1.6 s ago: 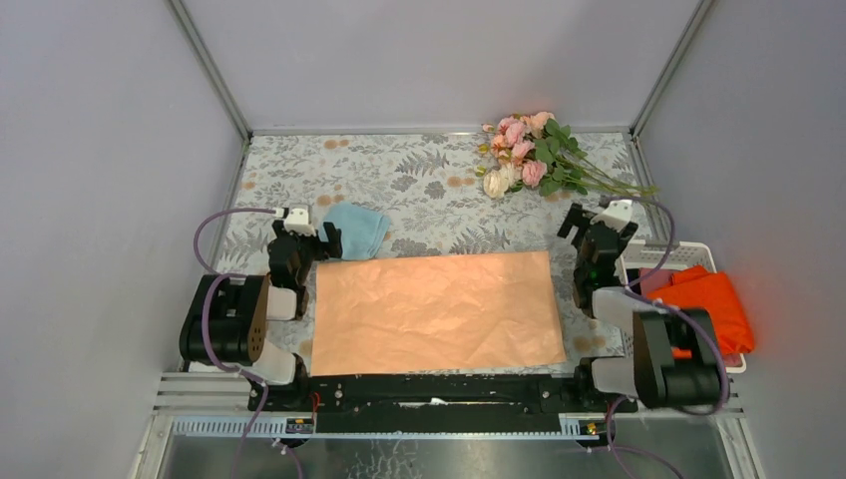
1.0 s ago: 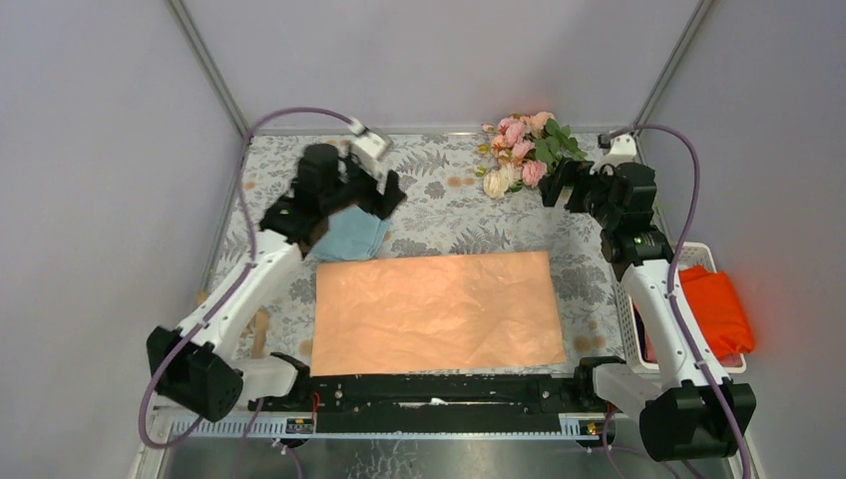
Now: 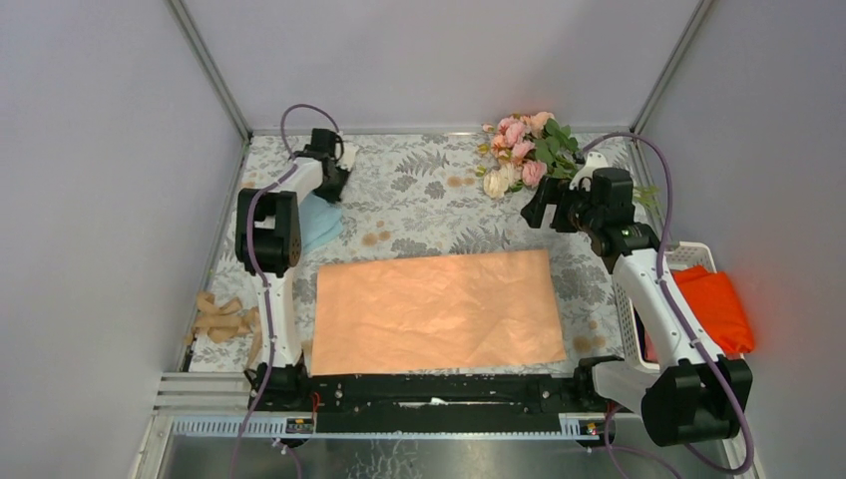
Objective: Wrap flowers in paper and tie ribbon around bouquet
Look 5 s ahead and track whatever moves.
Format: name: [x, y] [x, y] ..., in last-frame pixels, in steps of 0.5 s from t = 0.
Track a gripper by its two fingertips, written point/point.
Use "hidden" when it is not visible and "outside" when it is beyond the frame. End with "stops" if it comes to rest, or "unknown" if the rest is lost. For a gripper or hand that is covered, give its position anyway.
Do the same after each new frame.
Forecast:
light blue cloth: [313, 222] [304, 218] [295, 214] [286, 208] hidden [268, 159] stops
orange and tan wrapping paper: [436, 312] [436, 312] [436, 312] [436, 312] [436, 312] [436, 312] [436, 312] [436, 312] [430, 310] [417, 304] [417, 299]
robot's left gripper: [330, 201]/[330, 201] [280, 165]/[280, 165] [298, 255]/[298, 255] [300, 253]/[300, 253] [299, 175]/[299, 175] [296, 182]/[296, 182] [314, 188]/[328, 192] [327, 239]/[348, 262] [337, 247]/[353, 271] [397, 232]/[405, 261] [439, 230]/[443, 257]
robot's right gripper: [522, 210]/[556, 213] [509, 207]/[542, 208] [508, 212]/[543, 210] [509, 217]/[544, 215] [510, 212]/[545, 210] [510, 213]/[546, 210] [504, 244]/[537, 243] [526, 266]/[562, 270] [520, 259]/[537, 260] [512, 242]/[512, 242] [508, 234]/[508, 234]

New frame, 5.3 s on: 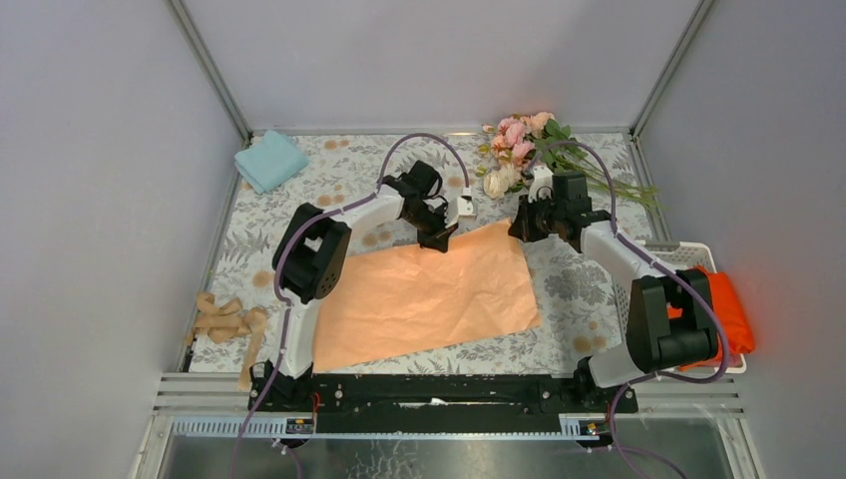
orange and tan wrapping paper: [419, 298] [430, 223] [404, 241] [402, 258] [403, 262] [404, 263] [404, 263] [402, 262] [410, 238] [416, 235] [417, 229]
robot's left gripper: [446, 250]/[446, 250] [435, 167]/[435, 167] [377, 187]/[377, 187] [365, 208]/[365, 208] [363, 216]/[363, 216] [367, 217]/[367, 217] [368, 218]/[368, 218] [356, 196]/[383, 191] [390, 194]/[407, 227] [389, 255]/[400, 292] [383, 232]/[383, 232]
robot's right gripper: [510, 231]/[510, 231] [527, 178]/[565, 177] [496, 205]/[524, 210] [464, 239]/[482, 244] [444, 272]/[453, 274] [430, 269]/[439, 270] [437, 271]/[452, 272] [442, 271]/[442, 271] [425, 221]/[425, 221] [422, 195]/[422, 195] [415, 189]/[419, 190]

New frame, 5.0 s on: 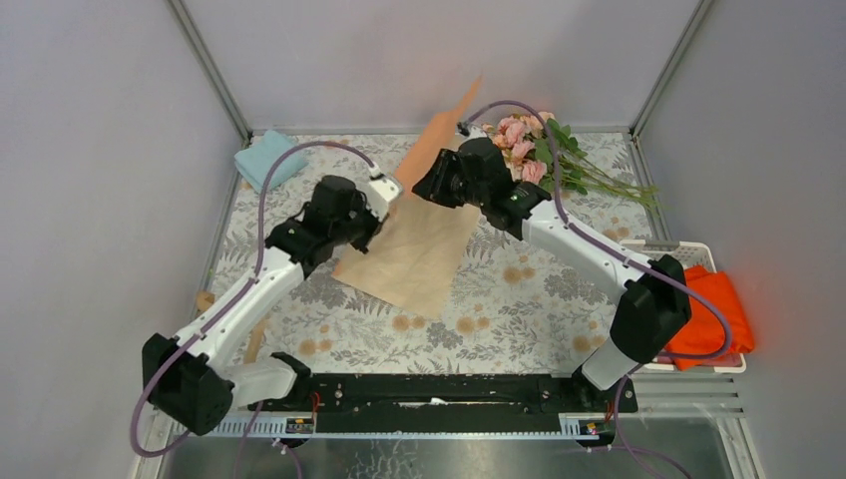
orange and tan wrapping paper: [415, 228] [389, 202] [379, 200] [374, 202] [371, 200] [393, 187] [415, 222] [420, 243] stops
pink rose stem: [568, 175] [568, 175] [568, 175] [568, 175] [568, 175] [568, 175] [568, 175] [568, 175] [568, 175] [568, 174] [574, 154]
white rose stem: [553, 183] [553, 183] [553, 183] [553, 183] [553, 183] [553, 183] [553, 183] [553, 183] [553, 183] [553, 183] [555, 166]
robot's left gripper: [380, 229]/[380, 229] [312, 198]/[312, 198] [297, 211]/[297, 211] [299, 212]/[299, 212] [294, 213]/[294, 213] [284, 221]/[284, 221] [319, 233]/[319, 233] [303, 237]/[332, 233] [293, 184]/[328, 186] [313, 199]/[345, 205] [315, 204]/[346, 209]
robot's right gripper: [413, 188]/[421, 190] [472, 220]/[502, 233] [462, 195]/[481, 210] [446, 192]/[463, 208] [443, 210]/[443, 210] [473, 185]/[473, 185] [500, 274]/[517, 279] [546, 183]/[580, 194] [596, 141]/[613, 140] [556, 182]/[571, 173] [560, 177]/[560, 177]

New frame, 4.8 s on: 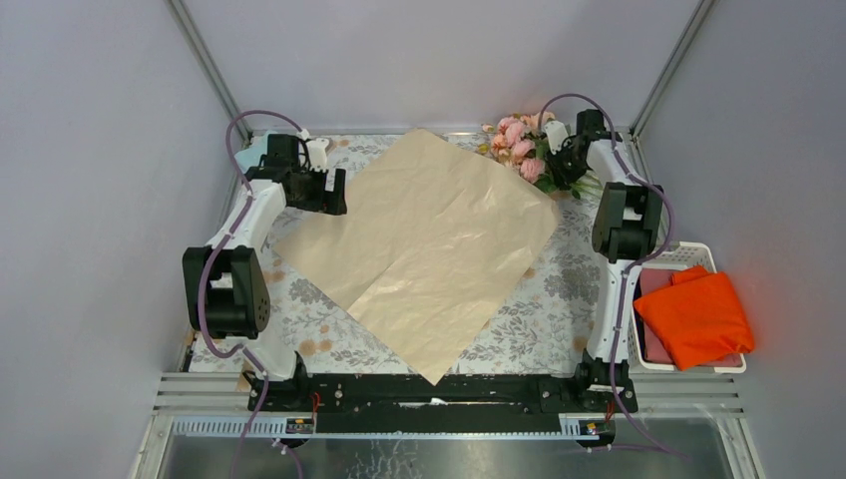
pink rose stem: [567, 172] [587, 121] [575, 125] [554, 143] [533, 162] [485, 176] [436, 190] [415, 196] stops
white rose stem: [553, 183] [560, 133] [580, 154] [602, 192] [625, 231] [627, 232] [630, 233] [631, 233] [635, 231] [641, 214] [561, 170]
robot's left gripper: [315, 204]/[346, 209] [314, 202]/[346, 208] [313, 193]/[346, 202] [414, 192]/[437, 214] [502, 225]/[521, 244] [508, 225]/[508, 225] [422, 202]/[422, 202] [407, 213]/[434, 207] [382, 185]/[411, 187] [371, 188]/[401, 192] [330, 189]/[363, 199]
robot's right gripper: [555, 183]/[561, 179] [576, 145]/[576, 144] [608, 101]/[608, 101] [559, 167]/[559, 167] [526, 163]/[526, 163] [509, 158]/[509, 158] [524, 157]/[562, 156] [587, 209]/[624, 193] [616, 228]/[647, 209] [630, 214]/[632, 213] [589, 136]/[592, 135]

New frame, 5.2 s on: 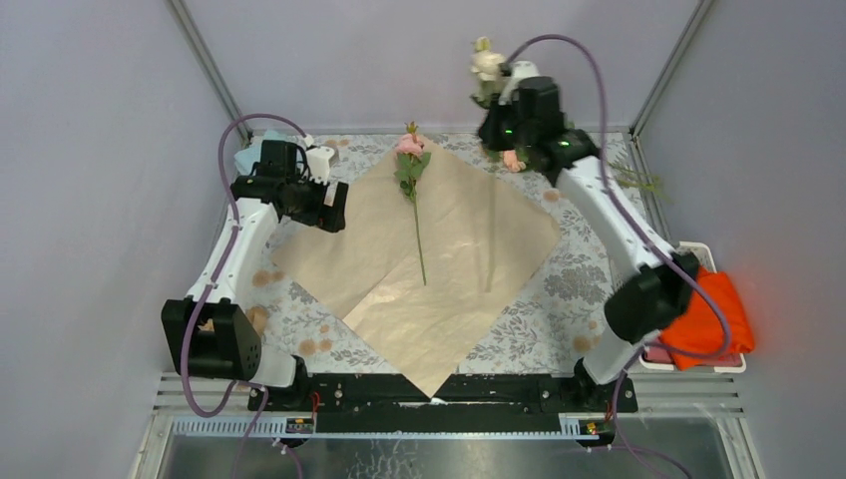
white rose stem: [490, 143] [430, 217] stops
peach rose stem: [555, 161] [555, 161] [555, 161] [555, 161] [555, 155] [554, 139] [431, 170] [389, 211] [380, 226] stops
brown-orange flower stem: [568, 164] [568, 164] [568, 164] [568, 164] [568, 164] [568, 164] [568, 164] [568, 164] [568, 164] [566, 160] [556, 139]
robot's left gripper: [313, 213]/[346, 225] [314, 225]/[345, 237] [314, 224]/[345, 236] [316, 233]/[346, 244] [316, 236]/[346, 246] [316, 232]/[346, 242] [310, 226]/[341, 239] [309, 230]/[340, 243] [310, 234]/[341, 247] [311, 243]/[341, 254] [310, 242]/[341, 253]
robot's right gripper: [478, 132]/[480, 132] [406, 187]/[433, 188] [573, 147]/[597, 139] [564, 177]/[585, 167] [561, 177]/[564, 175] [554, 161]/[554, 161] [410, 165]/[410, 165] [393, 191]/[418, 188] [570, 154]/[601, 148] [563, 165]/[594, 157] [561, 171]/[566, 170]

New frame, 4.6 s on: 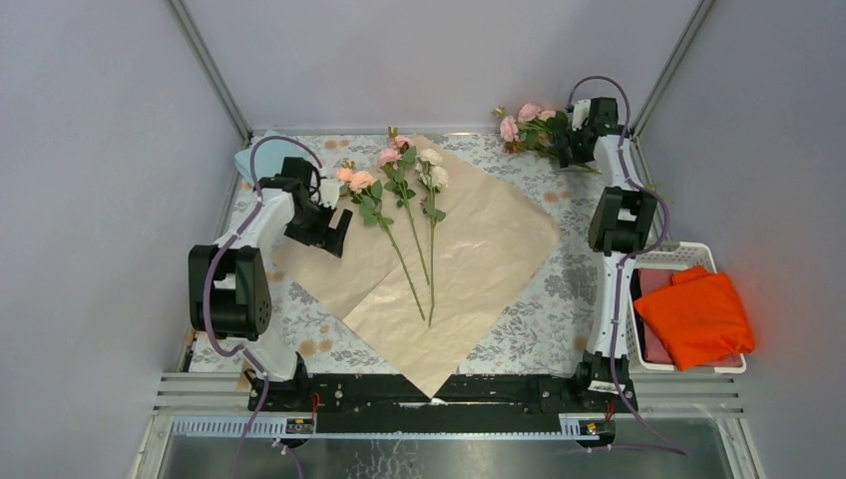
brown-orange flower stem: [564, 157] [553, 133] [541, 109] [389, 179] [399, 225] stops
pink rose stem with bud: [558, 140] [557, 140] [555, 140] [555, 140] [555, 140] [548, 138] [504, 126] [460, 114] [422, 109] [418, 149] [414, 188]
robot's right gripper: [560, 161]/[589, 154] [561, 178]/[561, 178] [536, 111]/[536, 111] [386, 187]/[387, 187] [473, 136]/[504, 130] [567, 149]/[598, 141] [570, 158]/[573, 157] [544, 97]/[544, 97] [412, 169]/[412, 169] [451, 162]/[484, 158] [579, 153]/[611, 150]

